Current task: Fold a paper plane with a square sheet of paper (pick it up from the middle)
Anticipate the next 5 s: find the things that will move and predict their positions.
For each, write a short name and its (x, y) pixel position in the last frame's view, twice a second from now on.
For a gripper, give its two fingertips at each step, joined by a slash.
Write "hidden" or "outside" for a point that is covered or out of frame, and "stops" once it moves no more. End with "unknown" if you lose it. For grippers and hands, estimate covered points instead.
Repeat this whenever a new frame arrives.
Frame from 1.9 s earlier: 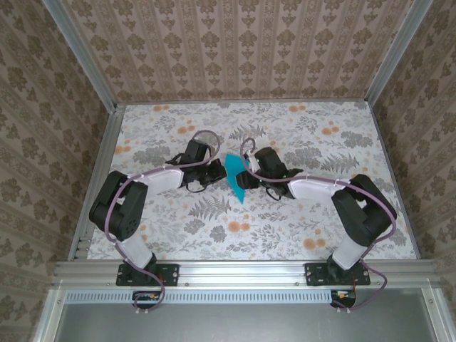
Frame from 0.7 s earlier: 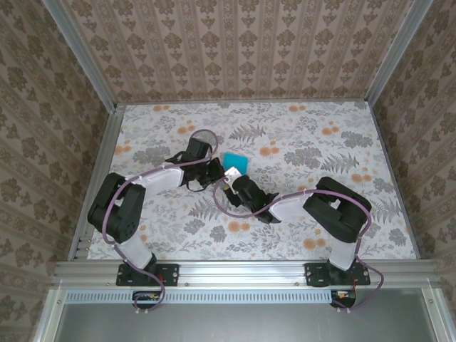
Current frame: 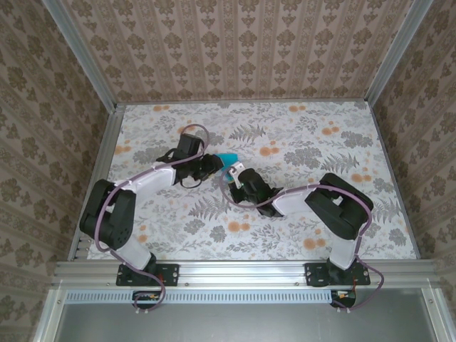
teal folded paper plane: (229, 170) (226, 170) (226, 172) (225, 174) (226, 176) (226, 176) (227, 176) (228, 176) (227, 178) (225, 180) (224, 181)
robot's left gripper: (215, 171)/(221, 166) (208, 173)/(218, 166) (213, 174)/(223, 168) (215, 176)/(224, 171) (217, 177)/(223, 174) (217, 178)/(223, 175) (217, 178)/(223, 175) (217, 177)/(224, 174) (219, 173)/(227, 170) (218, 178)/(224, 175) (218, 179)/(223, 177)

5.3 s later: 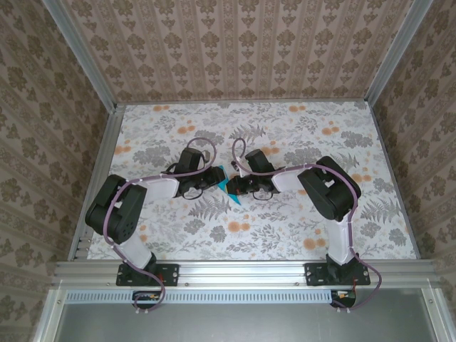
robot's left gripper: (218, 179)/(224, 176) (218, 181)/(222, 178) (217, 183)/(221, 180) (217, 182)/(221, 180) (217, 181)/(221, 179) (217, 181)/(221, 179) (217, 181)/(221, 179) (219, 179)/(224, 176) (222, 175)/(227, 172) (227, 183)/(231, 182) (228, 185)/(231, 184)
robot's right gripper: (225, 190)/(226, 190) (225, 190)/(226, 190) (225, 190)/(226, 190) (225, 189)/(227, 190) (225, 188)/(228, 188) (229, 190)/(231, 190) (233, 195)/(234, 196) stops

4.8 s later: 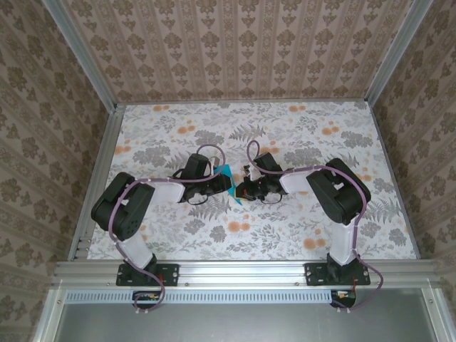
robot's right gripper: (235, 196)/(235, 196) (236, 196)/(236, 196) (236, 196)/(236, 196) (238, 197)/(240, 198) (238, 201)/(239, 201) (239, 200)/(240, 201) (237, 198)/(238, 199) (235, 199)/(236, 199) (236, 201)/(237, 201) (243, 208)/(244, 208) (236, 195)/(237, 195)

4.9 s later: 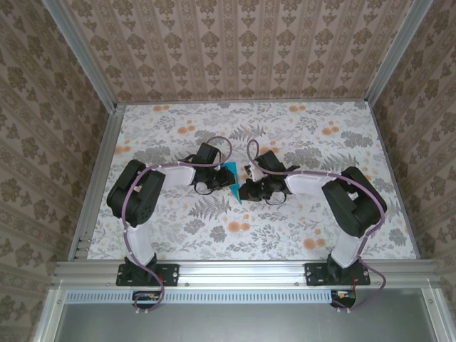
robot's left gripper: (230, 184)/(233, 183) (231, 184)/(234, 182) (229, 174)/(233, 173) (229, 177)/(232, 176) (223, 173)/(225, 172) (225, 172)/(227, 172) (223, 171)/(224, 171) (219, 167)/(221, 166) (205, 162)/(207, 161) (230, 180)/(232, 180) (231, 185)/(233, 185)

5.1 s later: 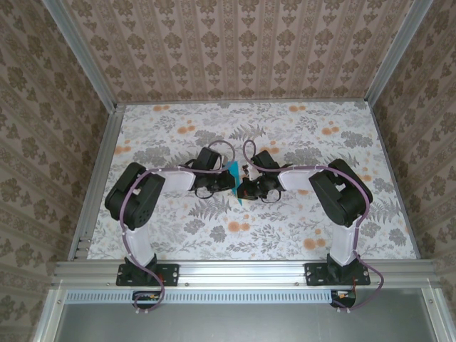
teal folded paper plane: (230, 177) (230, 177) (230, 177) (231, 178) (232, 178) (233, 178) (233, 178) (234, 179) (255, 171) (257, 174) (256, 177)
robot's left gripper: (231, 185)/(233, 184) (219, 171)/(221, 170) (215, 164)/(217, 163) (197, 155)/(203, 152) (208, 177)/(223, 175) (217, 178)/(239, 176) (225, 180)/(237, 177) (229, 177)/(229, 177) (246, 166)/(246, 166) (248, 176)/(248, 176) (247, 178)/(247, 178)
robot's right gripper: (239, 198)/(239, 198) (239, 198)/(239, 198) (239, 198)/(239, 198) (238, 194)/(244, 195) (257, 169)/(274, 171) (272, 174)/(295, 179) (272, 172)/(295, 178) (272, 172)/(294, 178) (269, 170)/(283, 174) (258, 178)/(268, 180) (252, 185)/(262, 186)

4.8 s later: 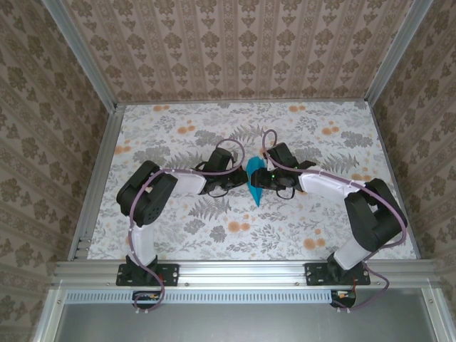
teal folded paper plane: (256, 177) (256, 177) (256, 178) (256, 177) (256, 175) (251, 164) (251, 161) (251, 158) stops
robot's left gripper: (247, 179)/(247, 179) (247, 177)/(247, 177) (243, 178)/(246, 177) (205, 174)/(220, 167) (190, 185)/(209, 177) (178, 185)/(201, 176) (172, 189)/(195, 179) (171, 190)/(194, 180) (157, 174)/(181, 165) (122, 174)/(147, 165) (129, 169)/(154, 166)
robot's right gripper: (253, 182)/(262, 183) (252, 186)/(261, 187) (256, 185)/(259, 185) (258, 181)/(260, 181) (256, 181)/(259, 181) (254, 169)/(255, 169) (251, 166)/(254, 165) (249, 165)/(256, 165) (257, 134)/(281, 135) (317, 149)/(344, 156) (316, 158)/(342, 162)

